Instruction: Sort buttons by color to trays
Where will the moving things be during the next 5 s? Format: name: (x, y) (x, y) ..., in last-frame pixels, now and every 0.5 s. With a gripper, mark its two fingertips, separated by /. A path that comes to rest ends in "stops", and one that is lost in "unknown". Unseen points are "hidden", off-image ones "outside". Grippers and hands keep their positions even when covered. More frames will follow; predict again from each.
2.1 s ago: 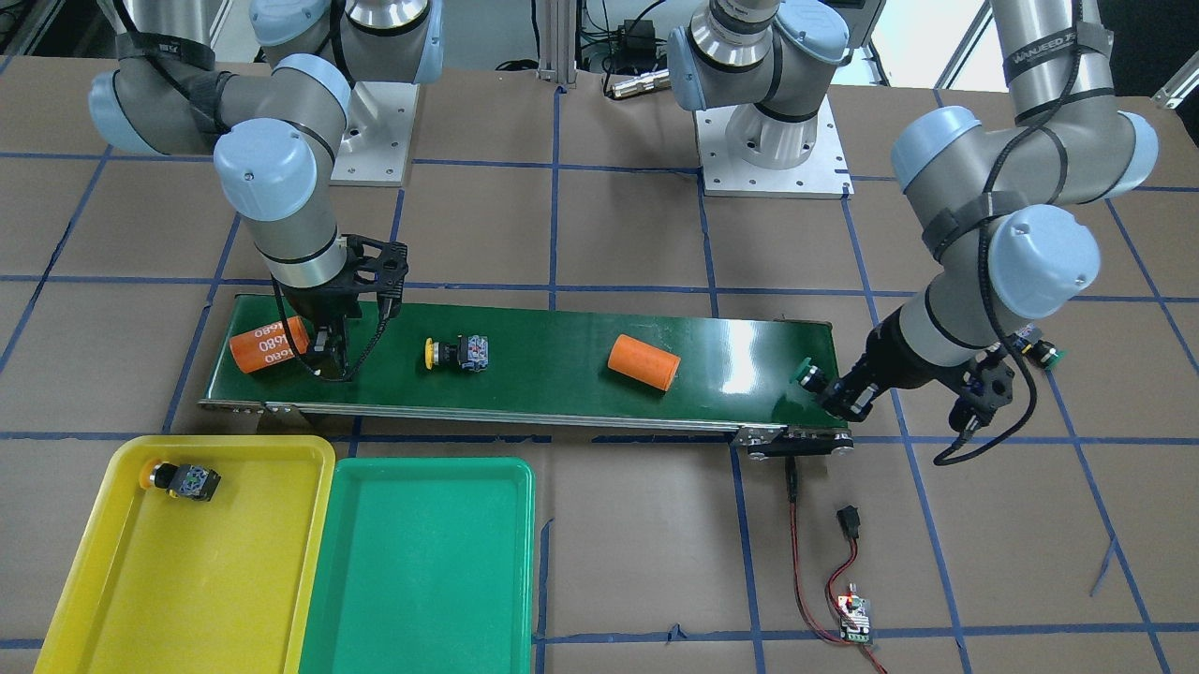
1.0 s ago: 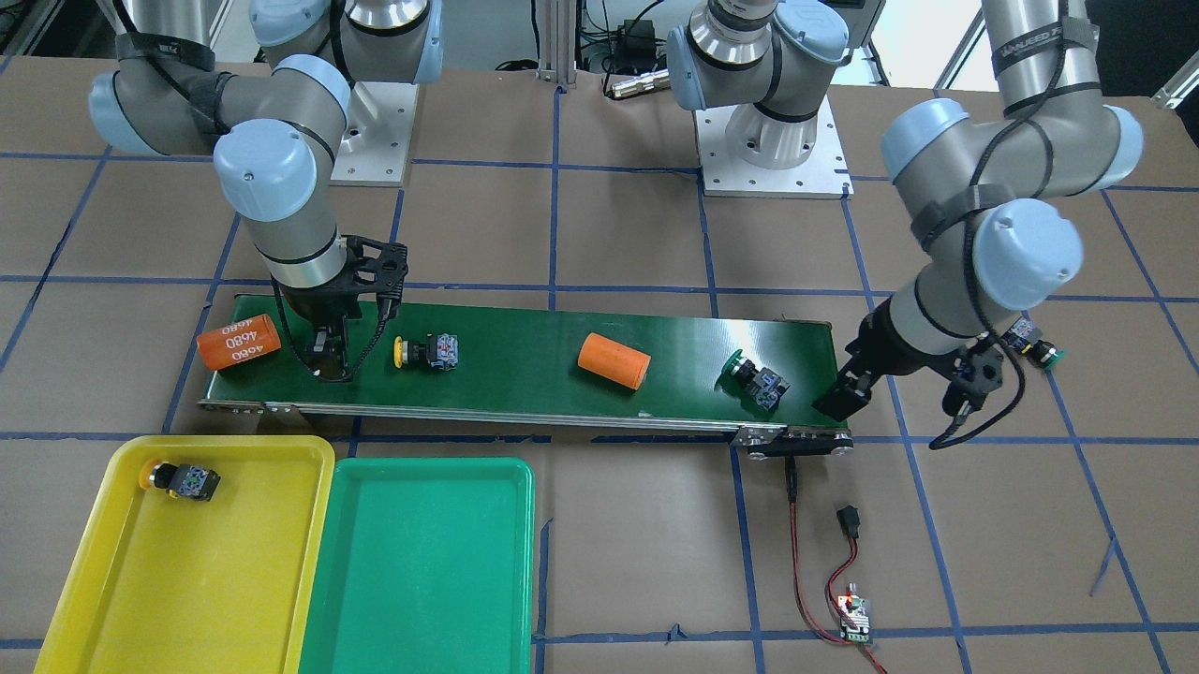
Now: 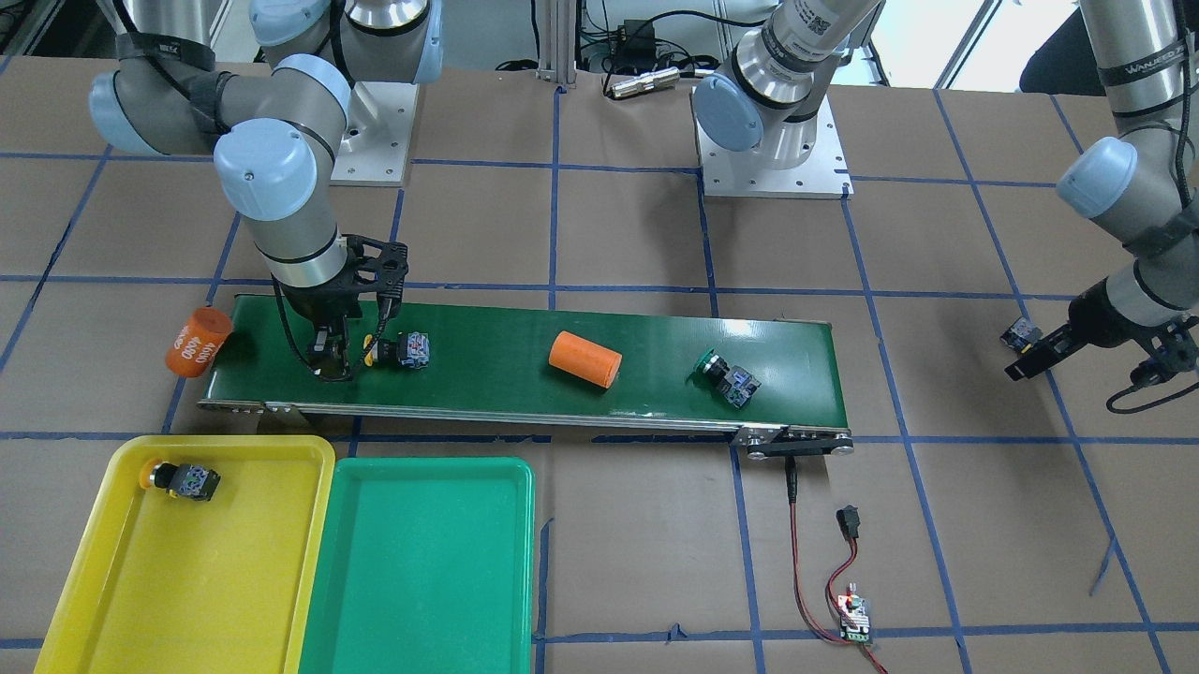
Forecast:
orange cylinder with white lettering: (199, 341) (159, 371) (120, 402) (112, 408) stops
plain orange cylinder: (585, 359) (571, 359) (557, 358) (544, 358) (530, 357) (516, 356) (503, 355) (489, 354) (474, 354) (460, 353) (446, 353)
yellow push button: (397, 350) (384, 349) (372, 348) (359, 348) (315, 376) (258, 416) (248, 459) (252, 501) stops
green push button: (727, 378) (713, 378) (700, 378) (687, 377) (674, 376) (661, 375) (647, 374) (633, 373) (617, 373) (603, 372) (590, 371)
green push button: (1030, 343) (1030, 343) (1030, 343) (1036, 338) (990, 351) (922, 372) (860, 380) (801, 385) (778, 384) (764, 383) (753, 383)
robot's left gripper: (1044, 348)/(1007, 376) (1057, 336)/(1018, 362) (1047, 332)/(1012, 354) (1033, 338)/(1017, 348) (1032, 352)/(1015, 364) (940, 369)/(924, 387) (833, 373)/(821, 395) (796, 379)/(787, 402) (798, 357)/(778, 403) (843, 312)/(800, 355) (877, 243)/(807, 264)
robot's right gripper: (355, 317)/(345, 375) (355, 317)/(345, 375) (355, 318)/(346, 374) (357, 333)/(351, 368) (347, 347)/(342, 371) (269, 394)/(258, 421) (242, 456)/(228, 486) (248, 441)/(222, 500) (258, 376)/(230, 445) (296, 318)/(280, 379) (304, 311)/(289, 371)

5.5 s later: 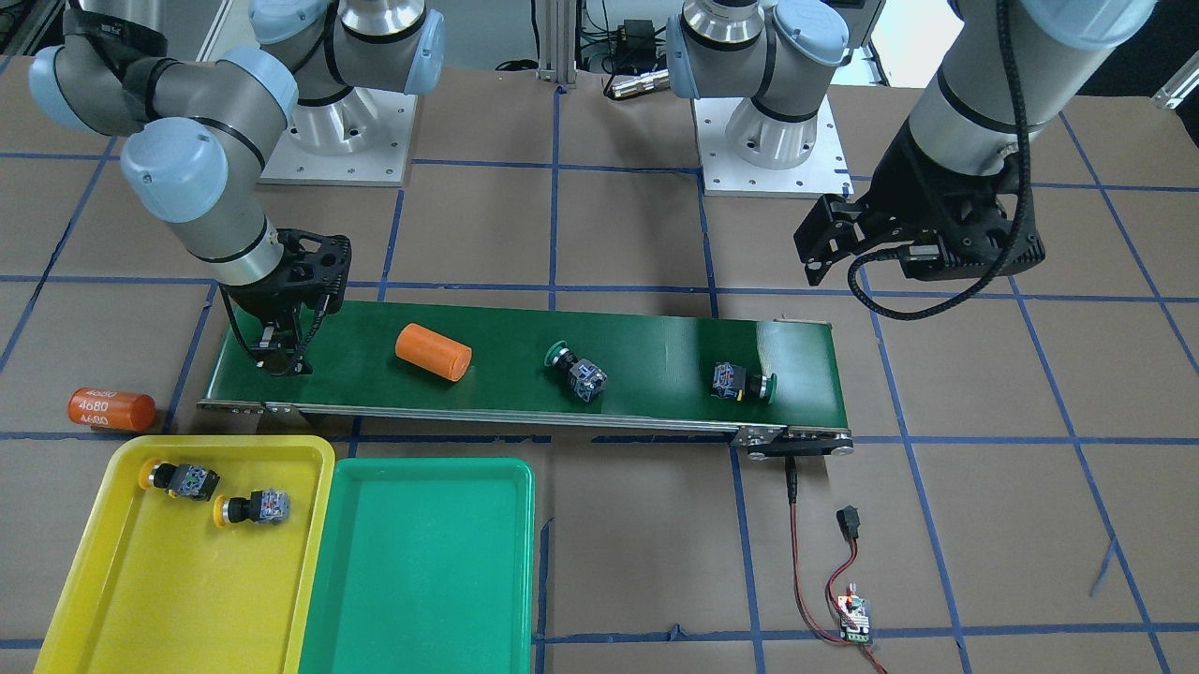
plain orange cylinder: (433, 352) (424, 350) (411, 350) (397, 350) (381, 349) (365, 349) (350, 348) (339, 348) (324, 347) (310, 346) (298, 344)
green push button: (577, 371) (568, 371) (554, 370) (539, 369) (523, 368) (507, 367) (492, 367) (479, 365) (464, 365) (449, 365) (437, 363)
green push button: (742, 382) (735, 382) (721, 382) (706, 382) (691, 381) (675, 381) (660, 380) (648, 380) (632, 379) (618, 378) (605, 378)
robot's left gripper: (899, 270)/(813, 276) (879, 290)/(789, 289) (881, 288)/(790, 287) (882, 286)/(791, 284) (884, 283)/(792, 282) stops

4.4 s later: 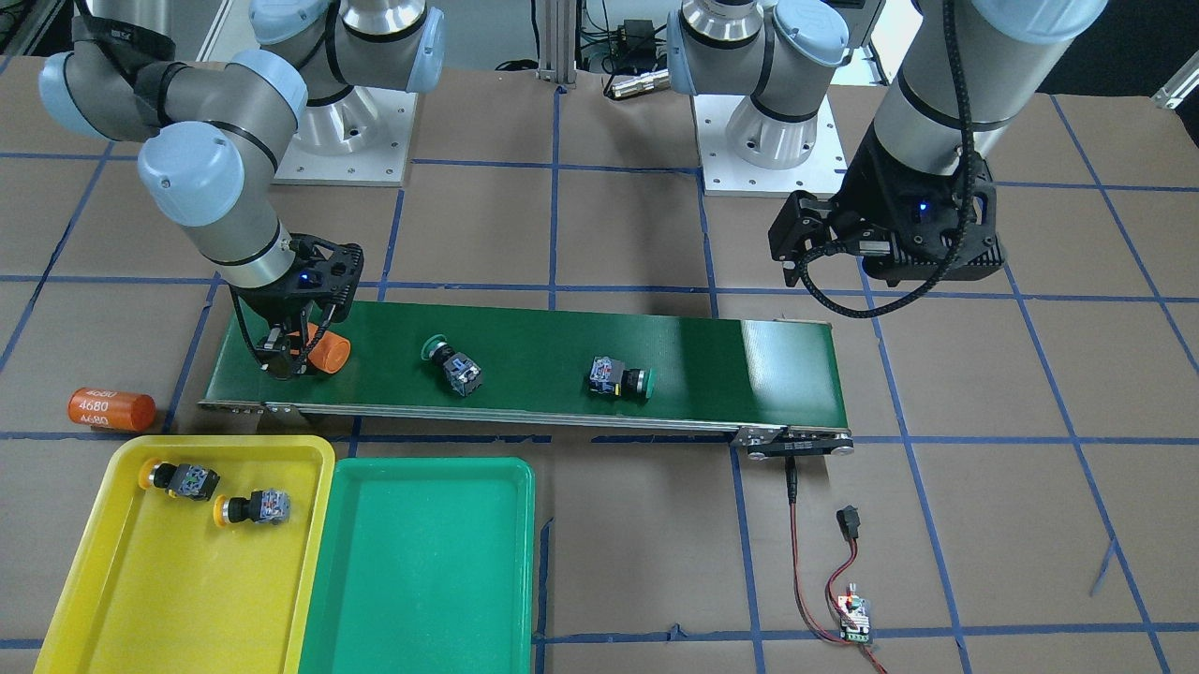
plain orange cylinder: (313, 346) (301, 345) (287, 341) (272, 337) (259, 335) (246, 335) (233, 335) (216, 333) (176, 333) (157, 332) (159, 329)
green push button: (452, 365) (440, 363) (426, 363) (412, 362) (399, 361) (385, 361) (372, 361) (361, 361) (355, 357) (353, 370) (355, 400)
green push button: (620, 378) (608, 378) (595, 377) (582, 377) (569, 376) (556, 375) (542, 374) (530, 374) (518, 374) (506, 374) (493, 373)
robot's right gripper: (329, 309)/(311, 368) (330, 309)/(311, 368) (330, 309)/(311, 368) (330, 309)/(311, 368) (330, 309)/(311, 368) (329, 310)/(310, 369) (334, 309)/(315, 368) (351, 310)/(333, 369) (353, 313)/(336, 369) (350, 332)/(342, 357) (340, 343)/(331, 370)

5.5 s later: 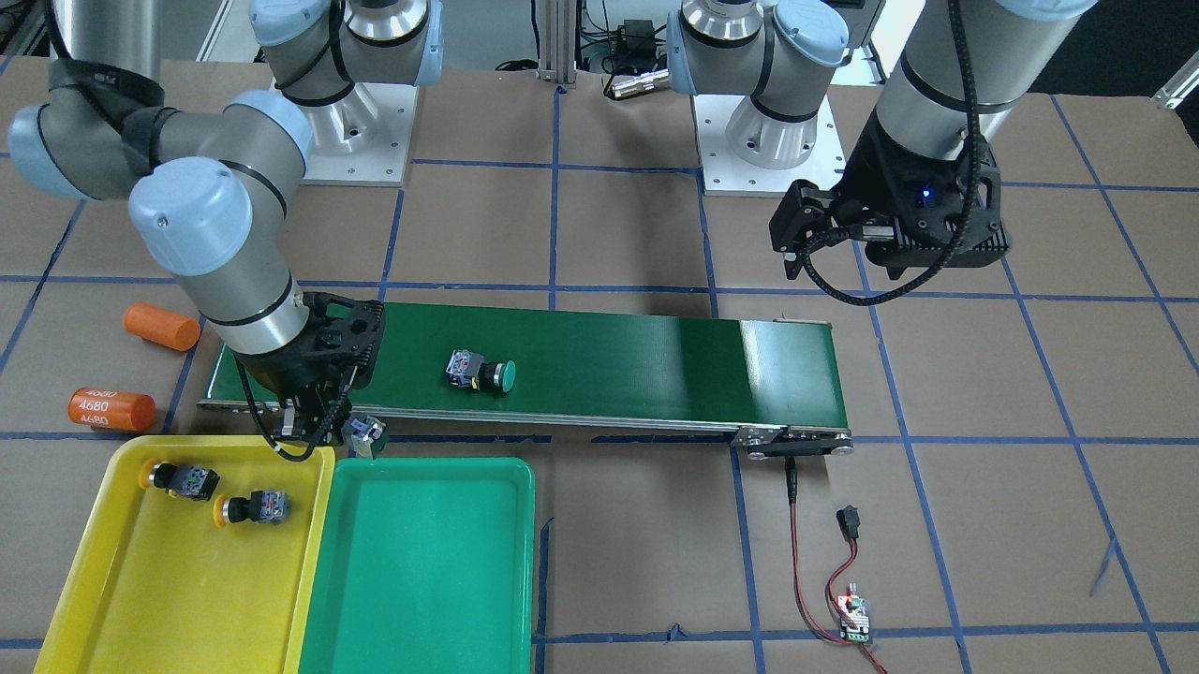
green push button: (356, 429) (374, 470) (392, 512) (401, 532) stops
green push button: (482, 373) (467, 372) (453, 371) (439, 370) (425, 369) (411, 369) (396, 369) (382, 368) (369, 368) (355, 369) (348, 368)
robot's right gripper: (346, 409)/(337, 438) (384, 453)/(381, 486) (381, 432)/(374, 500) (366, 385)/(358, 451) (346, 337)/(332, 396) (345, 324)/(329, 381) (344, 322)/(328, 379) (344, 323)/(328, 380) (345, 325)/(328, 382) (346, 326)/(330, 382) (343, 342)/(335, 372)

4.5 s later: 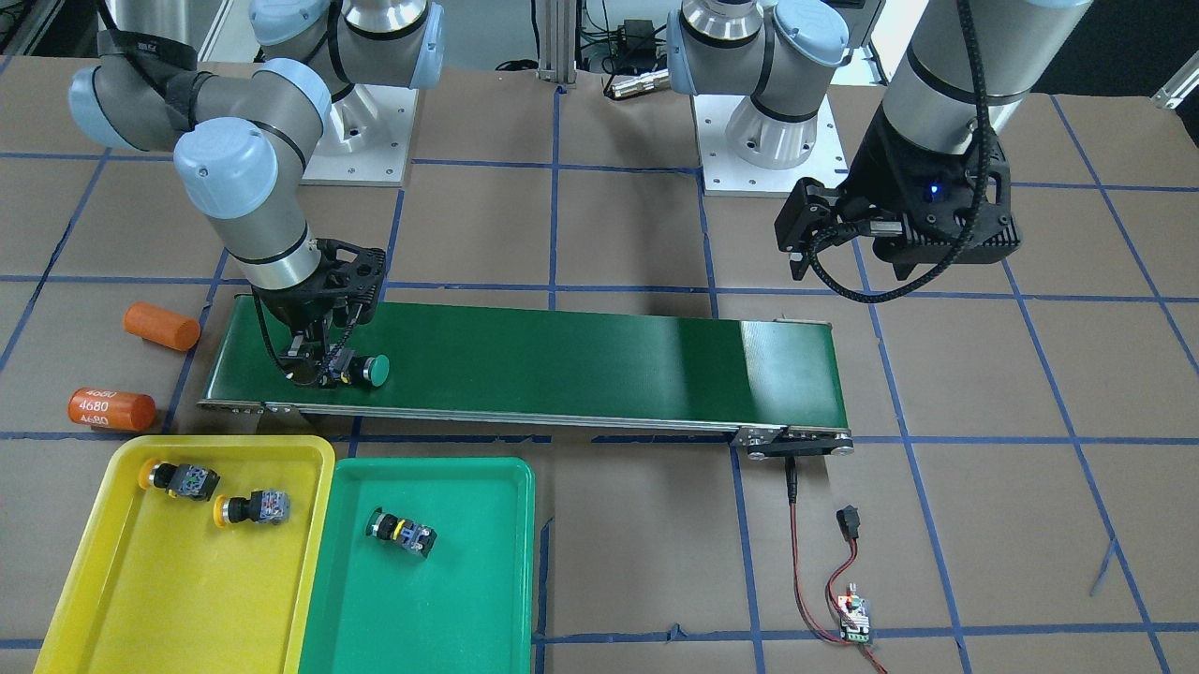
green push button: (354, 369) (347, 368) (340, 367) (373, 420) (408, 453) (438, 473) (469, 492) stops
robot's right gripper: (346, 327)/(330, 382) (343, 344)/(335, 371) (332, 362)/(324, 388) (369, 427)/(364, 456) (451, 459)/(451, 488) (450, 445)/(448, 497) (411, 391)/(403, 462) (382, 262)/(368, 332) (360, 194)/(329, 261) (357, 204)/(279, 254) (361, 213)/(265, 217)

